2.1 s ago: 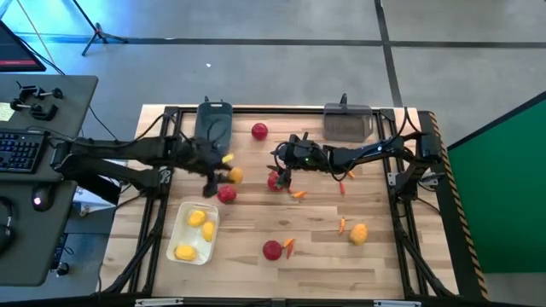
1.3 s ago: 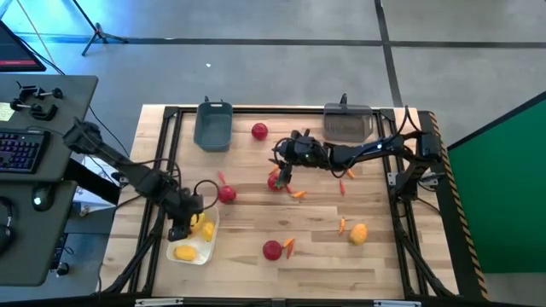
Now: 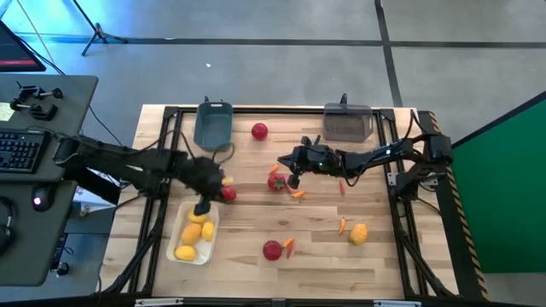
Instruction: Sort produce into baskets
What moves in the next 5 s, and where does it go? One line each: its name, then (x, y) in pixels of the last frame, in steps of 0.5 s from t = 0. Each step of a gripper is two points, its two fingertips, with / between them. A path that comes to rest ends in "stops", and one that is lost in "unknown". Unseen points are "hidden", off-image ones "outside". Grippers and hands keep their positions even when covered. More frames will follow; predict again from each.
orange mango: (358, 234) (358, 234) (358, 234) hidden (358, 234) hidden hidden (305, 171) (304, 169) (300, 166) (297, 164)
robot's left gripper: (226, 200)/(226, 201) (259, 166)/(259, 166) (278, 156)/(278, 157) (276, 143)/(276, 143) (274, 141)/(274, 141) (274, 142)/(274, 142) (274, 144)/(274, 144) (273, 149)/(273, 150) (278, 148)/(277, 157) (284, 148)/(284, 164) (298, 154)/(298, 170)
robot's right gripper: (278, 161)/(278, 160) (308, 176)/(308, 176) (341, 217)/(341, 217) (356, 243)/(368, 245) (351, 235)/(366, 239) (354, 231)/(368, 235) (344, 216)/(354, 215) (315, 182)/(322, 176) (296, 167)/(300, 158) (291, 168)/(294, 157) (291, 169)/(294, 159)

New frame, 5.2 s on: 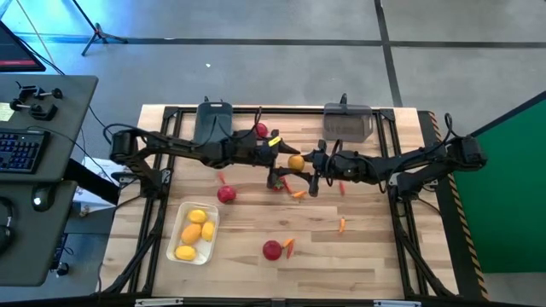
orange mango: (296, 163) (288, 160) (280, 157) (235, 185) (201, 218) (195, 240) (199, 244) (202, 246) stops
robot's left gripper: (301, 154)/(300, 170) (300, 157)/(299, 166) (284, 151)/(284, 160) (241, 179)/(240, 187) (205, 208)/(204, 216) (205, 235)/(203, 242) (202, 241)/(201, 248) (202, 241)/(201, 251) (211, 227)/(210, 231) (246, 181)/(246, 182) (258, 143)/(258, 146)
robot's right gripper: (291, 169)/(294, 159) (291, 170)/(294, 159) (292, 168)/(297, 154) (294, 168)/(299, 153) (294, 165)/(301, 150) stops

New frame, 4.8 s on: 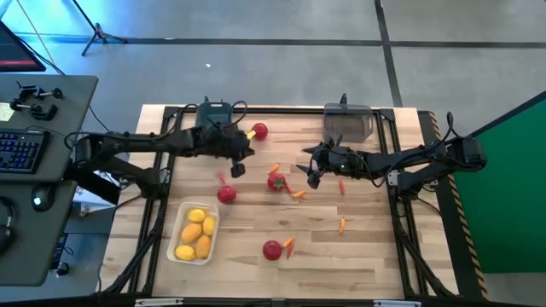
robot's left gripper: (254, 152)/(254, 153) (257, 140)/(258, 146) (258, 132)/(262, 140) (260, 124)/(265, 135) (260, 127)/(265, 138) (258, 124)/(263, 135) (261, 130)/(265, 141) (261, 128)/(265, 139) (280, 139)/(280, 143) (284, 139)/(284, 141) (285, 137)/(285, 140)
robot's right gripper: (297, 165)/(303, 151) (296, 160)/(303, 147) (296, 160)/(303, 147) (297, 154)/(305, 142) (299, 149)/(306, 137) (299, 148)/(307, 136) (299, 148)/(307, 136) (300, 153)/(307, 141) (332, 171)/(340, 165) (343, 171)/(350, 167) (342, 170)/(342, 170)

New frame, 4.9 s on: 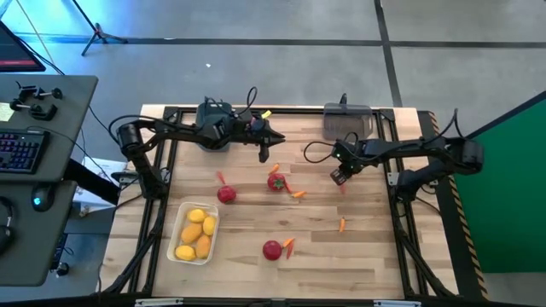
small orange carrot: (349, 171) hidden hidden hidden hidden hidden (333, 123) stops
small orange carrot: (299, 194) (299, 194) (299, 194) (299, 194) (299, 194) (299, 194) (299, 194) (299, 194) (316, 161) (338, 120) hidden
robot's left gripper: (285, 138)/(285, 140) (281, 134)/(281, 136) (281, 134)/(281, 136) (281, 133)/(281, 135) (281, 133)/(282, 135) (281, 132)/(282, 134) (281, 132)/(282, 134) (281, 133)/(282, 135) (283, 135)/(283, 136) (280, 126)/(280, 126) (279, 125)/(279, 125)
robot's right gripper: (343, 171)/(344, 170) (326, 150)/(326, 150) (340, 113)/(340, 113) (335, 119)/(335, 119) (332, 116)/(340, 115) (310, 148)/(315, 140) (302, 190)/(304, 181) (302, 198)/(303, 192) (305, 174)/(305, 173) (341, 124)/(341, 124) (348, 124)/(348, 124)

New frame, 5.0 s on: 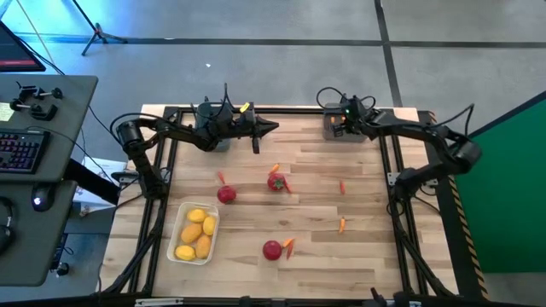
robot's left gripper: (279, 125)/(279, 125) (279, 125)/(279, 125) (279, 125)/(279, 125) (279, 127)/(279, 127) (279, 128)/(279, 128) (279, 130)/(279, 130) (280, 133)/(280, 133) (279, 134)/(279, 134) (283, 140)/(283, 140) (285, 144)/(285, 144) (286, 146)/(286, 146)
robot's right gripper: (348, 124)/(348, 124) (344, 123)/(351, 122) (326, 144)/(334, 140) (310, 190)/(313, 182) (304, 223)/(304, 212) (299, 251)/(293, 236) (294, 256)/(289, 247) (292, 255)/(288, 247) (299, 252)/(299, 251) (327, 182)/(327, 182) (344, 122)/(344, 122)

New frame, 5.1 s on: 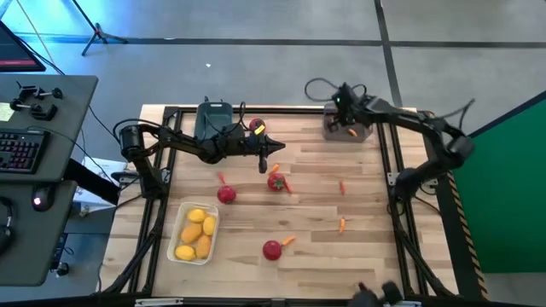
small orange carrot: (342, 225) (342, 225) (342, 225) (342, 225) (342, 225) (342, 225) (342, 225) (342, 225) (342, 223) (340, 217) (339, 212)
robot's left gripper: (286, 146)/(286, 146) (287, 152)/(287, 152) (277, 155)/(277, 155) (237, 167)/(237, 167) (236, 169)/(236, 169) (249, 163)/(249, 163) (253, 156)/(253, 156) stops
robot's right gripper: (342, 117)/(342, 117) (340, 124)/(341, 123) (343, 120)/(349, 116) (334, 123)/(336, 121) (325, 139)/(329, 133) (314, 161)/(320, 153) (308, 190)/(312, 181) (335, 219)/(345, 214) (337, 224)/(347, 221) (339, 223)/(345, 220) (338, 213)/(338, 213)

